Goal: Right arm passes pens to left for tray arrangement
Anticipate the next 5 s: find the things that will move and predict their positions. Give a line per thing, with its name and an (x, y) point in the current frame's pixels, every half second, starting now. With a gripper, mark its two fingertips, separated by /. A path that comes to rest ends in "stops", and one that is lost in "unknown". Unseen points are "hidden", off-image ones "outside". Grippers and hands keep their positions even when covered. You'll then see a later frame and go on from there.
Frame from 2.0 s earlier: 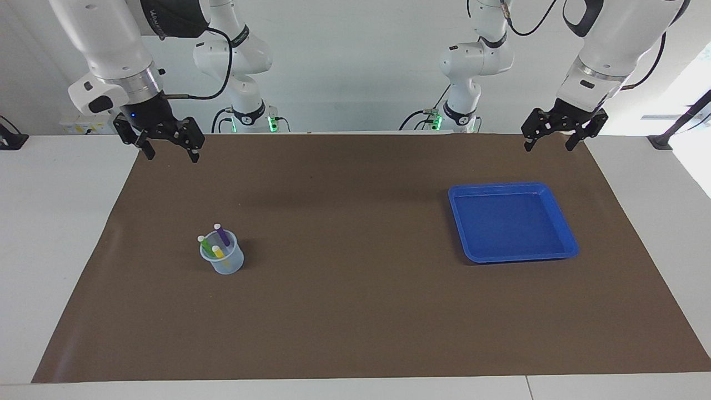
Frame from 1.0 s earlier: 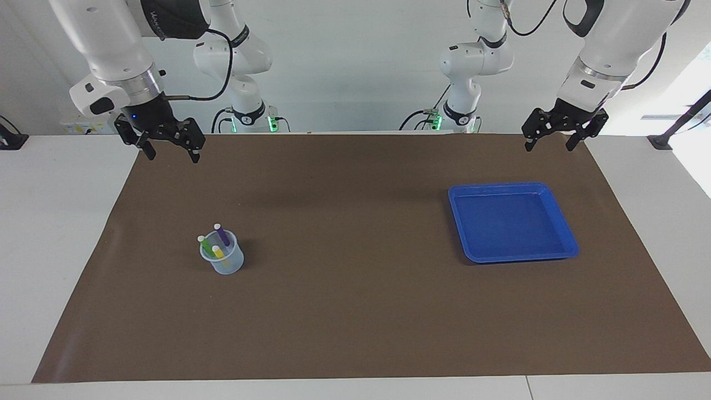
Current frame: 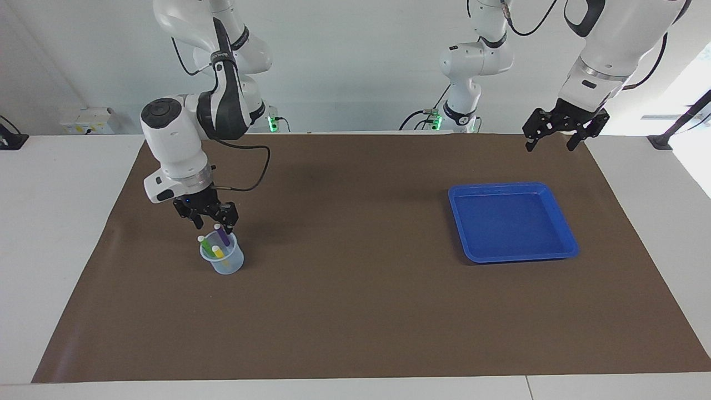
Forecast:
purple pen: (227, 242) (227, 242) (227, 239) (213, 204) (254, 184) (327, 175) (357, 166) (391, 138) (410, 121) stops
robot's left gripper: (531, 148)/(570, 147) (532, 148)/(570, 147) (532, 148)/(570, 147) (532, 148)/(571, 147) (534, 146)/(572, 144) (505, 145)/(526, 134) (474, 151)/(469, 128) (441, 157)/(427, 129) (420, 150)/(411, 123) (443, 146)/(432, 118) (429, 134)/(422, 107)
robot's right gripper: (202, 228)/(229, 233) (211, 233)/(227, 235) (217, 231)/(223, 232) (204, 197)/(211, 198) (238, 175)/(244, 175) (310, 163)/(314, 164) (357, 145)/(362, 145) (382, 121)/(387, 123) (394, 112)/(398, 113) stops

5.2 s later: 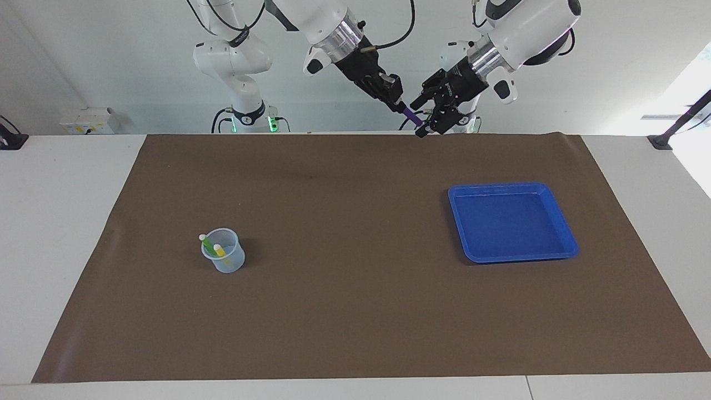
purple pen: (413, 118) (413, 118) (413, 118) (413, 118) (414, 118) (418, 117) (444, 123) (485, 139) (507, 165) (526, 203) (505, 226)
robot's left gripper: (417, 134)/(412, 110) (418, 131)/(412, 109) (415, 129)/(410, 112) (412, 125)/(410, 118) (413, 124)/(411, 120) (414, 123)/(412, 118) (440, 130)/(439, 126) (490, 148)/(491, 145) (520, 181)/(524, 180) (519, 224)/(524, 223) (501, 235)/(507, 235)
robot's right gripper: (398, 109)/(403, 111) (398, 110)/(403, 111) (398, 110)/(403, 111) (398, 110)/(403, 111) (398, 109)/(403, 110) (380, 116)/(398, 120) (318, 145)/(348, 149) (241, 170)/(275, 173) (193, 190)/(231, 189) (193, 232)/(231, 229) (202, 254)/(235, 248)

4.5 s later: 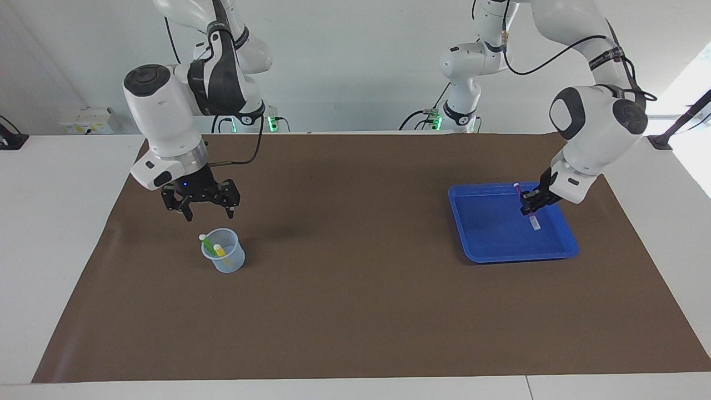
purple pen: (528, 207) (503, 228) (497, 229) (492, 228) stops
yellow pen: (224, 258) (224, 258) (224, 258) (224, 257) (218, 238) (226, 215) (258, 208) (363, 186) (394, 168) (408, 158) (410, 155)
robot's left gripper: (517, 226)/(522, 225) (500, 235)/(506, 235) (494, 235)/(500, 235) (488, 234)/(493, 233) (479, 233)/(498, 232) (482, 225)/(512, 224) (498, 195)/(524, 189) (484, 159)/(491, 140) (449, 161)/(438, 135) (435, 165)/(421, 141) (421, 169)/(407, 147)
robot's right gripper: (194, 235)/(231, 232) (203, 255)/(235, 249) (211, 254)/(233, 250) (218, 252)/(224, 251) (207, 229)/(214, 227) (220, 203)/(227, 202) (285, 191)/(290, 193) (347, 175)/(351, 177) (384, 153)/(387, 156) (389, 149)/(393, 151) (396, 144)/(400, 146)

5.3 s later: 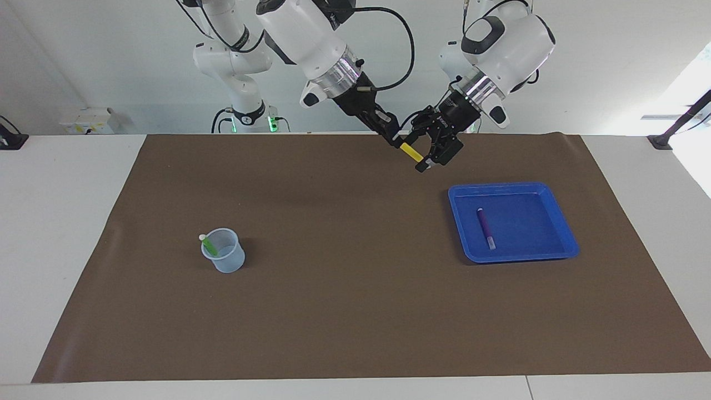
yellow pen: (412, 153) (412, 153) (412, 153) (413, 153) (414, 153) (464, 162) (505, 178) (528, 197) (521, 219) (517, 223) (515, 226)
robot's left gripper: (419, 169)/(405, 147) (416, 167)/(407, 150) (411, 162)/(408, 156) (411, 161)/(408, 157) (417, 163)/(415, 159) (461, 172)/(460, 169) (507, 190)/(508, 187) (529, 212)/(534, 211) (518, 224)/(523, 223) (515, 227)/(523, 226) (509, 226)/(536, 223)
robot's right gripper: (396, 144)/(400, 146) (396, 144)/(400, 146) (397, 144)/(401, 145) (397, 143)/(401, 145) (385, 145)/(401, 151) (333, 163)/(362, 171) (259, 190)/(291, 195) (192, 206)/(228, 207) (185, 234)/(219, 233) (193, 242)/(221, 240) (205, 242)/(211, 241)

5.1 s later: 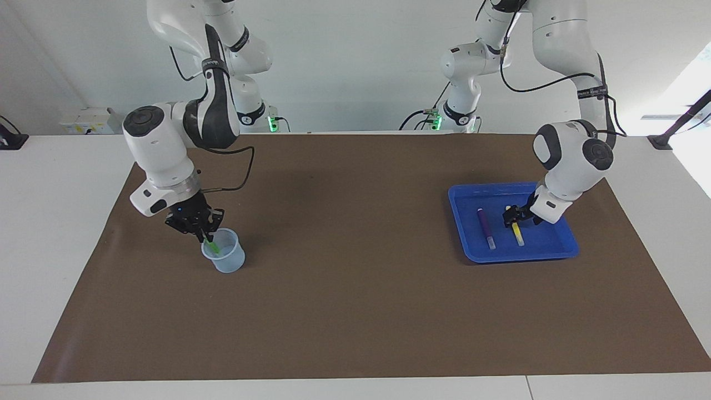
green pen: (216, 250) (207, 220) (274, 208) (353, 191) (405, 164) (419, 152) (420, 151) (421, 150) (422, 150) (422, 150) (428, 151)
robot's left gripper: (509, 226)/(536, 223) (515, 222)/(543, 219) (514, 204)/(539, 197) (495, 178)/(506, 161) (472, 164)/(466, 142) (449, 157)/(435, 136) (439, 160)/(424, 138) (429, 160)/(413, 139) (422, 158)/(415, 148) (421, 156)/(418, 152) (423, 157)/(420, 153)
robot's right gripper: (204, 241)/(210, 240) (195, 212)/(202, 211) (260, 198)/(266, 198) (344, 179)/(348, 180) (391, 150)/(395, 153) (405, 138)/(408, 141) (406, 138)/(409, 141) (406, 138)/(410, 141) (406, 138)/(410, 140) (407, 138)/(410, 140) (400, 139)/(410, 145)

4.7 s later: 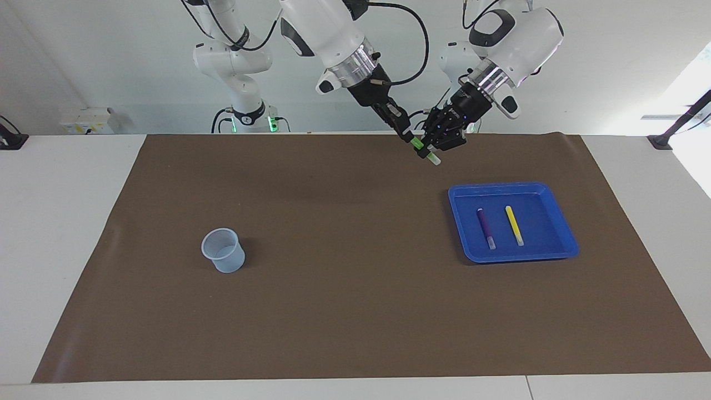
green pen: (422, 150) (434, 152) (486, 169) (522, 192) (535, 205) (537, 216) (534, 221) stops
robot's left gripper: (421, 156)/(418, 152) (432, 160)/(429, 156) (486, 177)/(485, 174) (523, 196)/(527, 194) (535, 214)/(540, 213) (533, 222)/(539, 222) (532, 222)/(558, 220) (542, 210)/(575, 210) (538, 155)/(576, 154) (539, 138)/(577, 137) (541, 143)/(579, 142)
robot's right gripper: (407, 138)/(411, 140) (378, 146)/(396, 155) (302, 170)/(333, 176) (228, 190)/(262, 196) (157, 183)/(195, 187) (139, 158)/(180, 163) (149, 153)/(190, 158) (148, 151)/(188, 156) (150, 151)/(190, 156) (147, 147)/(188, 151) (155, 148)/(195, 150)

